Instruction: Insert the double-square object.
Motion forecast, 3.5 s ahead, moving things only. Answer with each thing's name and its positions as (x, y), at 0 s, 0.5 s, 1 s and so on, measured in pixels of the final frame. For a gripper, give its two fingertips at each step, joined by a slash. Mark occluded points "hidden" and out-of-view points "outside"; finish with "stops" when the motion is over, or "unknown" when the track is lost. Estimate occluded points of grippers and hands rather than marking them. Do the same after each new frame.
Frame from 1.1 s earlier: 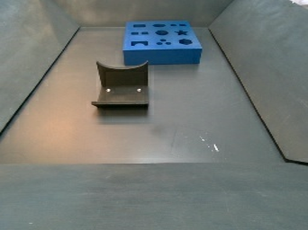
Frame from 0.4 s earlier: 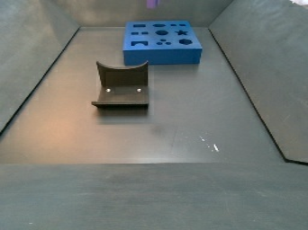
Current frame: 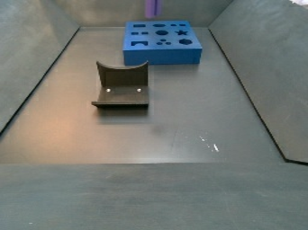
purple double-square peg: (153, 5) (153, 12) (150, 18) (141, 17) (140, 16) stops
robot gripper: outside (160, 12)/(155, 10) (155, 16)/(152, 14) (145, 17)/(144, 14) (143, 16)/(142, 13) stops

